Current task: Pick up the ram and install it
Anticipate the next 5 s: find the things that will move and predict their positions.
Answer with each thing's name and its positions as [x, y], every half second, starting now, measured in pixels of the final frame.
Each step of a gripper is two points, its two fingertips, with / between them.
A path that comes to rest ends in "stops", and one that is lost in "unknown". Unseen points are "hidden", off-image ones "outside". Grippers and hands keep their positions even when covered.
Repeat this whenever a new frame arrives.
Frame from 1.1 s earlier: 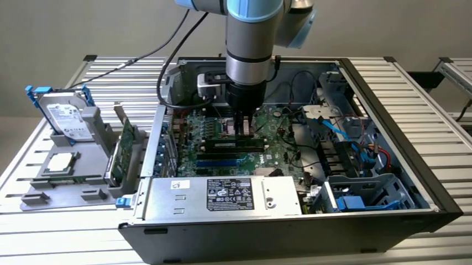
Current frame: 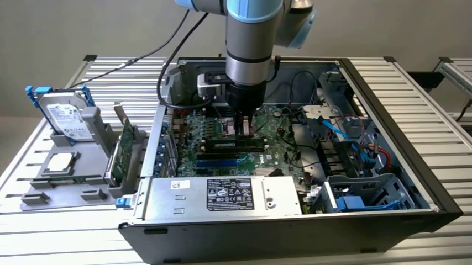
gripper: [239, 142]/[240, 144] [239, 143]/[240, 144] [239, 143]/[239, 144] [239, 143]/[239, 145] [238, 140]/[240, 148] [238, 135]/[240, 148] [238, 132]/[240, 145] [238, 129]/[240, 141] [238, 132]/[239, 136] stops

